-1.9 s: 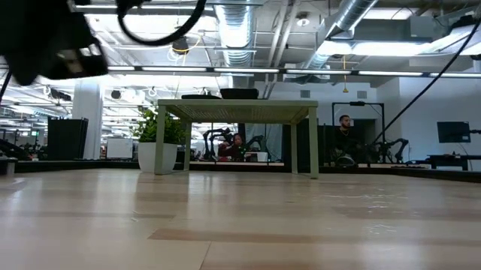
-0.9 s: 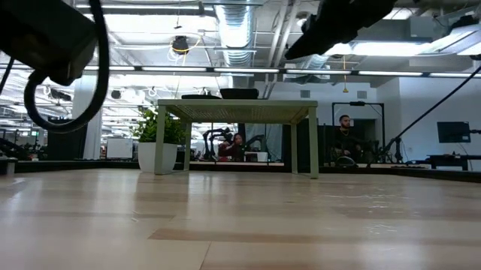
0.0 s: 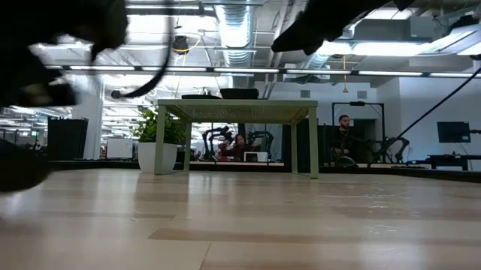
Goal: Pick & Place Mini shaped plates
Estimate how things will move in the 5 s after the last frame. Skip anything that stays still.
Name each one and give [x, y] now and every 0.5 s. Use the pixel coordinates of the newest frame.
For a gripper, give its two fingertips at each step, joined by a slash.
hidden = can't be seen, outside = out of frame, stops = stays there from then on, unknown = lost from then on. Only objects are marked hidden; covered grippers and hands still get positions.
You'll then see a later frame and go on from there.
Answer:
black shaped mini plate: [8, 167] [63, 160] [118, 154] [156, 148] [167, 142] [179, 136] [177, 136] [182, 144] [182, 140] [222, 80] [258, 88]
robot's left gripper: outside [134, 137]/[134, 137] [160, 143]/[160, 143] [165, 145]/[165, 145] [177, 141]/[177, 141] [191, 126]/[191, 126] [190, 125]/[190, 125] [195, 123]/[191, 123] [195, 46]/[188, 40] outside outside
robot's right gripper: [273, 42]/[272, 45] [273, 76]/[267, 81] [214, 118]/[212, 123] [183, 127]/[183, 128] [186, 125]/[186, 128] [194, 136]/[193, 138] [191, 132]/[190, 134] [190, 133]/[190, 134] [189, 130]/[189, 130] [226, 76]/[225, 77] [283, 39]/[284, 39]

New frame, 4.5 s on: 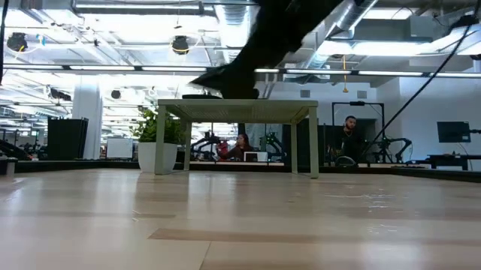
black shaped mini plate: [222, 80] [258, 88] [288, 94] [288, 97] stops
black oval mini plate: hidden hidden hidden hidden hidden hidden hidden hidden hidden [84, 122] [234, 41]
robot's left gripper: outside outside outside outside outside outside outside outside outside [89, 112]/[88, 112] [232, 36]/[232, 36]
robot's right gripper: [226, 76]/[225, 77] [283, 39]/[284, 39] [282, 91]/[283, 91] [282, 95]/[284, 94] [278, 88]/[280, 86] [274, 18]/[272, 22] [268, 69]/[267, 71] [260, 74]/[260, 76] [250, 53]/[249, 57] [281, 43]/[275, 49] [356, 58]/[350, 64]

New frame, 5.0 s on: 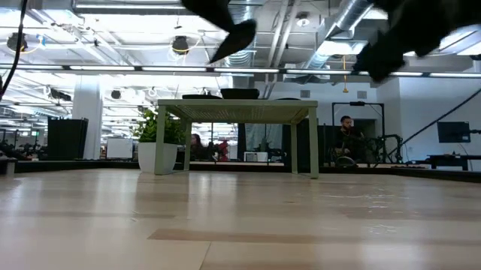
black oval mini plate: [234, 41] [281, 64] [283, 87] [283, 87] [283, 86] hidden hidden hidden hidden hidden hidden
robot's left gripper: [232, 36]/[232, 36] [283, 54]/[283, 54] [285, 85]/[285, 86] [283, 86]/[283, 86] [287, 82]/[286, 83] [287, 80]/[287, 83] [301, 59]/[301, 63] outside [131, 12]/[127, 5] [128, 44]/[124, 38] [132, 59]/[129, 54]
robot's right gripper: [356, 58]/[350, 64] [352, 72]/[348, 78] [352, 72]/[348, 78] [352, 72]/[348, 79] [352, 72]/[348, 79] [352, 72]/[348, 79] [351, 68]/[347, 74] [373, 18]/[366, 25] [384, 29]/[378, 35] [384, 56]/[379, 60] [380, 62]/[376, 66]

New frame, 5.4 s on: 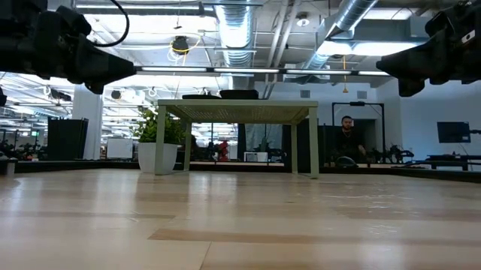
robot's left gripper: [135, 70]/[132, 66] [136, 79]/[133, 75] stops

